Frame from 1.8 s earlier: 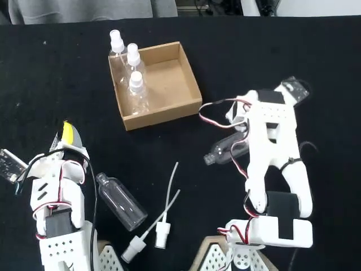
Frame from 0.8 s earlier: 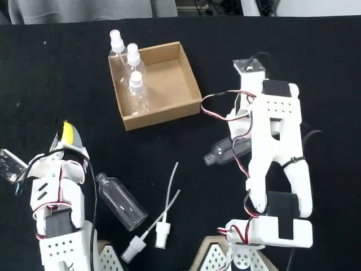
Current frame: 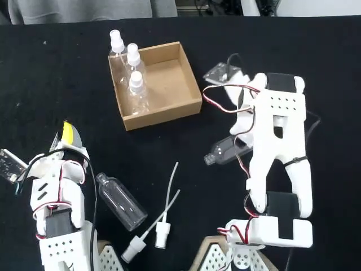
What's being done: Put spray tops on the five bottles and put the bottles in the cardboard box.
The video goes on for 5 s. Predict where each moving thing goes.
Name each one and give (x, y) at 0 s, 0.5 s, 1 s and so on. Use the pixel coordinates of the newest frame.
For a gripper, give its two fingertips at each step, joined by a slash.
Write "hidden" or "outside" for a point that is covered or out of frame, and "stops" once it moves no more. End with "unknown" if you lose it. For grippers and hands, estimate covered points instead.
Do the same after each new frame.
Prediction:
clear plastic bottle: (234, 148) (234, 148) (234, 148) (234, 148) hidden (234, 151) (235, 153) (236, 154) (236, 154) (239, 157) (239, 159)
right gripper: (249, 138)/(258, 125) (246, 148)/(249, 129) (241, 156)/(240, 133) (235, 162)/(234, 137) (231, 164)/(233, 138) (229, 164)/(237, 139) (229, 165)/(241, 142) (229, 165)/(241, 143) (230, 166)/(242, 143) (234, 169)/(246, 146) (233, 170)/(245, 148)

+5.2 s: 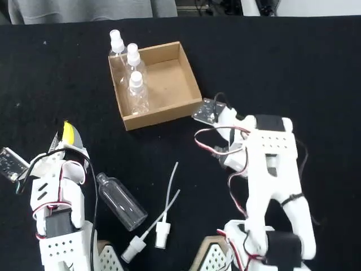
clear plastic bottle: (239, 159) (223, 159) (214, 144) (225, 138) (236, 134) (242, 133) (247, 132) (253, 132) stops
clear plastic bottle: (122, 203) (122, 203) (122, 203) (122, 203) (122, 203) (122, 203) (122, 203) (122, 203) (122, 203) (116, 202) (112, 202)
white spray top with tube: (165, 217) (165, 217) (165, 217) (165, 217) (165, 217) (165, 217) (165, 217) (165, 217) (161, 215) (148, 204) (133, 194)
white spray top with tube: (144, 236) (144, 236) (144, 236) (144, 236) (144, 236) (144, 236) (144, 236) (144, 236) (142, 235) (138, 232) (135, 230)
left gripper: (67, 121)/(59, 126) (67, 121)/(59, 126) (67, 121)/(59, 126) (72, 128)/(61, 135) (105, 134)/(85, 136) (130, 152)/(112, 151) (155, 170)/(139, 166) (180, 188)/(166, 181) (169, 188)/(160, 184) (150, 180)/(144, 178) (122, 165)/(116, 164)
right gripper: (232, 170)/(245, 148) (214, 166)/(232, 148) (201, 145)/(224, 134) (210, 133)/(235, 128) (222, 128)/(248, 125) (228, 126)/(254, 125) (234, 124)/(260, 125) (239, 123)/(266, 125) stops

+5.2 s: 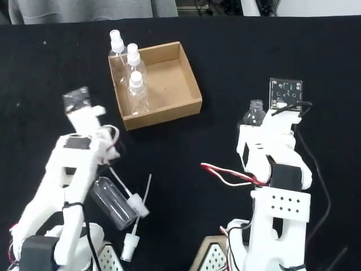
clear plastic bottle: (112, 202) (112, 202) (112, 202) (112, 202) (112, 202) (112, 202) (111, 202) (109, 201) (109, 201) (106, 203) (104, 204)
white spray top with tube: (127, 192) (127, 192) (127, 192) (127, 192) (127, 192) (127, 192) (126, 191) (125, 191) (124, 192) (122, 187) (120, 182)
white spray top with tube: (135, 230) (135, 230) (135, 230) (135, 230) (135, 230) (135, 230) (137, 231) (140, 232) (143, 234) stops
left gripper: (110, 158)/(103, 158) (109, 149)/(97, 151) (108, 141)/(91, 145) (116, 152)/(94, 154) (126, 176)/(106, 174) (134, 202)/(123, 188) (137, 210)/(130, 193) (138, 215)/(135, 196) (141, 212)/(139, 202) (142, 202)/(140, 193) (141, 194)/(138, 185)
right gripper: (239, 123)/(266, 125) (239, 122)/(266, 125) (240, 122)/(266, 124) (239, 121)/(266, 123) (245, 121)/(272, 124) stops

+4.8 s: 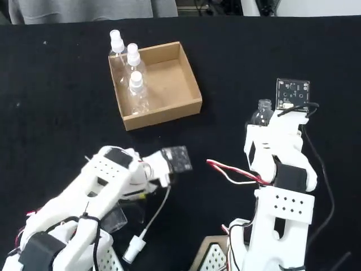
clear plastic bottle: (259, 130) (259, 130) (259, 130) (259, 130) (259, 130) (259, 130) (259, 130) (259, 130) (255, 130) (250, 129) (245, 128)
white spray top with tube: (121, 183) (119, 179) (116, 175) (115, 173) (115, 173) (115, 170) (113, 162) (112, 149) (112, 137) (113, 125) (114, 113)
left gripper: (142, 196)/(140, 187) (140, 191)/(136, 182) (137, 185)/(132, 177) (137, 185)/(132, 173) (138, 189)/(133, 171) (139, 183)/(134, 172) (139, 171)/(135, 162) (138, 155)/(133, 147) (137, 138)/(131, 131) (136, 121)/(127, 115) (135, 104)/(124, 100)
right gripper: (247, 121)/(273, 124) (247, 121)/(273, 124) (247, 121)/(273, 124) (247, 121)/(273, 124) (247, 121)/(273, 124) (247, 121)/(273, 124) (247, 121)/(273, 124) (247, 121)/(273, 124) (242, 120)/(269, 122) (236, 120)/(263, 120) (229, 119)/(258, 118)

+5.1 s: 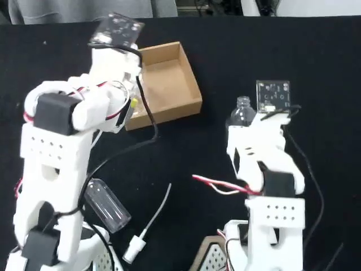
clear plastic bottle: (244, 128) (227, 134) (219, 134) (214, 130) (202, 135) (190, 140) (178, 145) (176, 143) stops
white spray top with tube: (115, 111) (111, 107) (102, 106) (100, 108) (100, 107) (100, 105) (100, 103) (99, 101) (103, 103) (127, 115) (141, 121)
left gripper: (134, 100)/(124, 97) (125, 87)/(111, 87) (107, 84)/(93, 89) (102, 86)/(88, 94) (98, 87)/(87, 95) (95, 88)/(86, 96) (91, 89)/(86, 98) (88, 86)/(83, 96) (93, 88)/(87, 98) (122, 98)/(112, 106) (136, 103)/(122, 111)
right gripper: (228, 119)/(257, 117) (209, 126)/(240, 121) (201, 126)/(232, 121) (197, 124)/(227, 118) (185, 131)/(213, 122) (172, 137)/(200, 126) (160, 144)/(186, 130) (157, 145)/(183, 128) stops

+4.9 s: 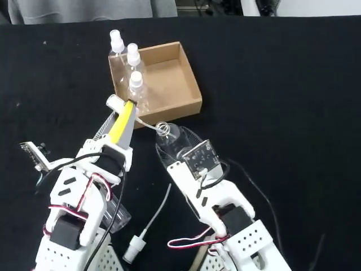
white spray top with tube: (137, 119) (156, 128) (167, 133) (166, 133) (167, 130) (168, 128) (170, 129) (167, 130) (166, 128) (165, 128) (165, 131)
left gripper: (133, 101)/(119, 109) (151, 112)/(136, 118) (162, 115)/(142, 116) (147, 106)/(129, 111) (138, 102)/(121, 109) (149, 111)/(130, 113) (158, 116)/(138, 117) (150, 110)/(131, 112) (144, 109)/(125, 113) (137, 110)/(118, 116) (152, 120)/(133, 121)

